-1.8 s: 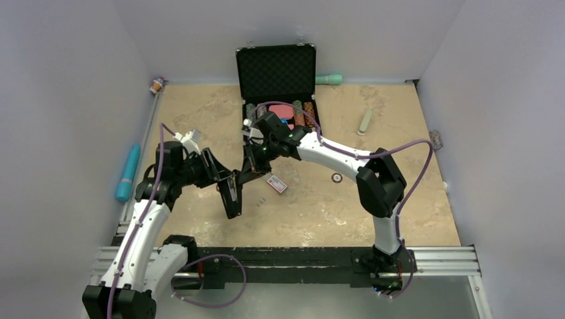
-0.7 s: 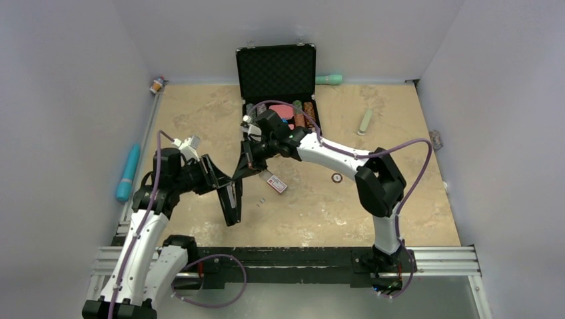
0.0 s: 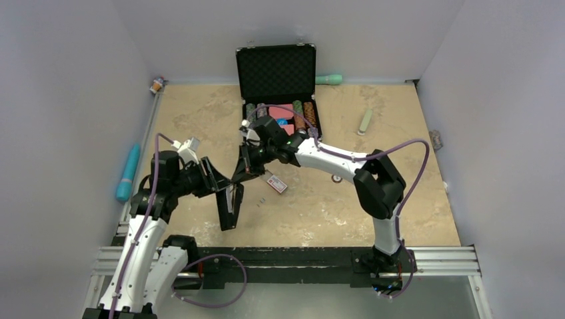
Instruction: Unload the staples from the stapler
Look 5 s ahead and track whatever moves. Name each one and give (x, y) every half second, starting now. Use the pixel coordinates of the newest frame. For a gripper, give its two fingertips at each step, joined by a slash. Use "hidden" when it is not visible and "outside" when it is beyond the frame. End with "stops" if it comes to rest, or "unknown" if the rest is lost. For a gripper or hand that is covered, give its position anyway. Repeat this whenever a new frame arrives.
black stapler: (230, 205) (228, 208) (236, 196) (243, 184) (249, 177) (249, 178) (244, 183) (241, 183) (235, 181) (232, 180) (230, 182)
robot's left gripper: (224, 184)/(231, 181) (224, 184)/(232, 181) (212, 181)/(221, 176) (228, 177)/(235, 175) (239, 173)/(244, 170) (237, 170)/(242, 167) (233, 172)/(239, 170) (228, 170)/(241, 165) (225, 176)/(238, 169) stops
robot's right gripper: (232, 184)/(232, 184) (241, 197)/(241, 197) (246, 207)/(246, 207) (245, 168)/(257, 169) (246, 170)/(257, 169) (244, 177)/(249, 176) (246, 178)/(249, 177) (245, 178)/(248, 178) (240, 175)/(243, 175) (238, 176)/(241, 177) (237, 181)/(240, 182)

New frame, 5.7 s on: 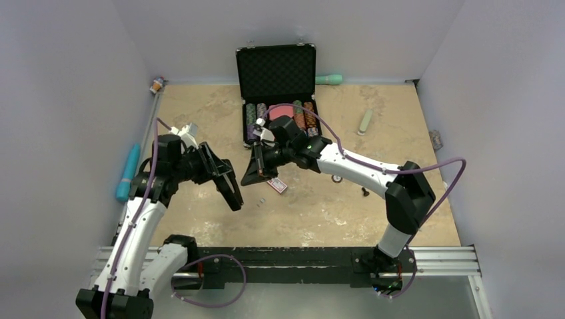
black stapler: (228, 184) (232, 182) (235, 181) (234, 182) (235, 196) (244, 232) (249, 250) (252, 214) (272, 162) (305, 160) (338, 145)
robot's left gripper: (223, 171)/(231, 168) (230, 168)/(237, 164) (231, 167)/(238, 163) (229, 173)/(236, 169) (222, 167)/(231, 163) (223, 156)/(230, 153) (229, 133)/(229, 133) (215, 135)/(229, 130) (203, 162)/(223, 155) (198, 187)/(219, 181) (199, 193)/(220, 188)
robot's right gripper: (242, 184)/(242, 184) (234, 173)/(240, 173) (235, 175)/(242, 174) (242, 187)/(249, 187) (236, 190)/(243, 191) (242, 233)/(247, 231) (257, 253)/(260, 252) (258, 201)/(260, 201) (284, 163)/(287, 163) (315, 163)/(319, 164) (349, 149)/(352, 150)

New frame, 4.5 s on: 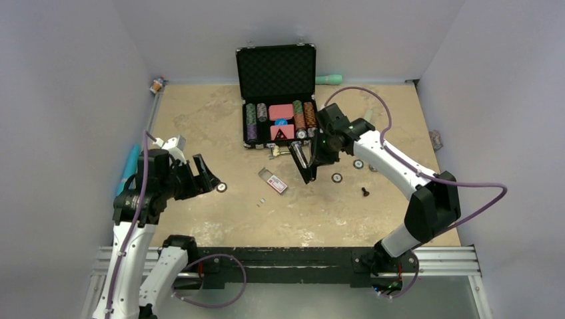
black stapler: (303, 161) (337, 146) (348, 130) (349, 121) (314, 116) (273, 120) (259, 126) (255, 129) (250, 132) (255, 116) (252, 115)
robot's left gripper: (198, 186)/(219, 181) (199, 193)/(220, 188) (200, 192)/(220, 187) (201, 192)/(220, 188) (232, 168)/(244, 164) (251, 130)/(259, 130) (251, 125)/(262, 126) (255, 126)/(261, 127) (250, 132)/(256, 131) (259, 111)/(259, 111) (256, 112)/(255, 112)
robot's right gripper: (313, 163)/(316, 164) (348, 151)/(351, 152) (355, 127)/(358, 128) (363, 122)/(365, 123) (325, 118)/(328, 119) (278, 127)/(282, 127) (269, 133)/(273, 133) (262, 133)/(274, 136) (278, 119)/(294, 120) (274, 131)/(279, 126) (253, 135)/(254, 134)

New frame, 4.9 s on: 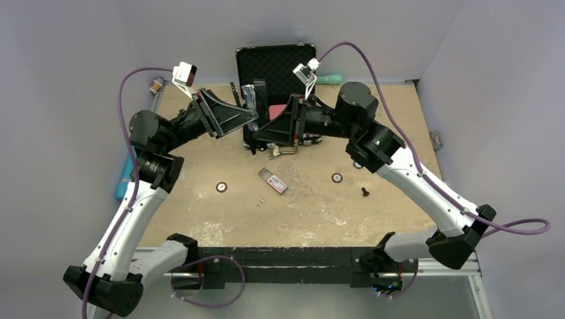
black stapler: (252, 115) (252, 115) (310, 90) (333, 126) (327, 146) (319, 164) stops
robot's left gripper: (257, 112)/(256, 112) (245, 116)/(245, 118) (208, 145)/(228, 141) (198, 178)/(222, 174) (199, 191)/(222, 188) stops
robot's right gripper: (254, 135)/(256, 133) (254, 133)/(256, 132) (303, 103)/(308, 106) (331, 130)/(336, 132) (323, 161)/(328, 163) (305, 168)/(325, 171) (275, 159)/(294, 160) (267, 155)/(274, 156) (264, 154)/(266, 154) (273, 159)/(274, 159) (292, 184)/(295, 184)

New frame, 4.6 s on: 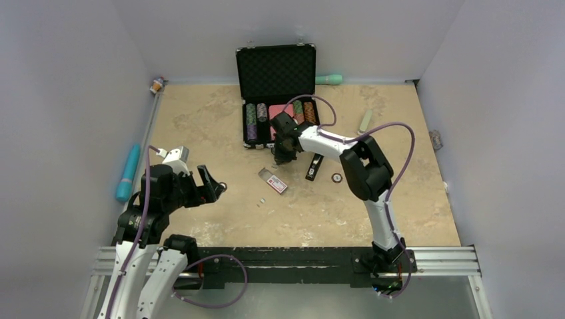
robot's right gripper: (278, 163)/(279, 163) (289, 181)/(299, 180) (278, 168)/(290, 161) (277, 169)/(292, 158) (274, 168)/(287, 159) (273, 166)/(277, 163) (273, 166)/(277, 164) (268, 153)/(270, 152) (262, 159)/(264, 158) (262, 174)/(264, 174) (265, 178)/(268, 178)

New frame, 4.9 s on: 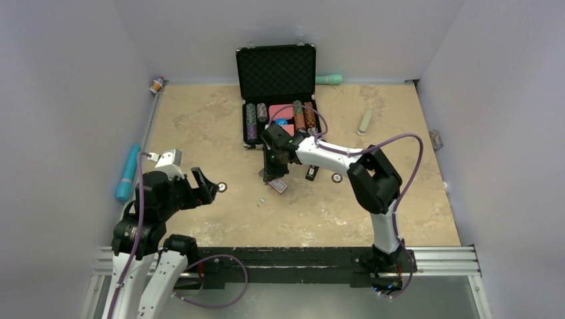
robot's right gripper: (266, 179)/(268, 179) (265, 170)/(268, 171) (271, 172)/(273, 173) (269, 173)/(272, 174) (268, 174)/(272, 176) (268, 172)/(273, 173) (255, 178)/(271, 175) (261, 198)/(276, 187) (261, 207)/(271, 197) (259, 206)/(267, 197) (257, 206)/(265, 197)

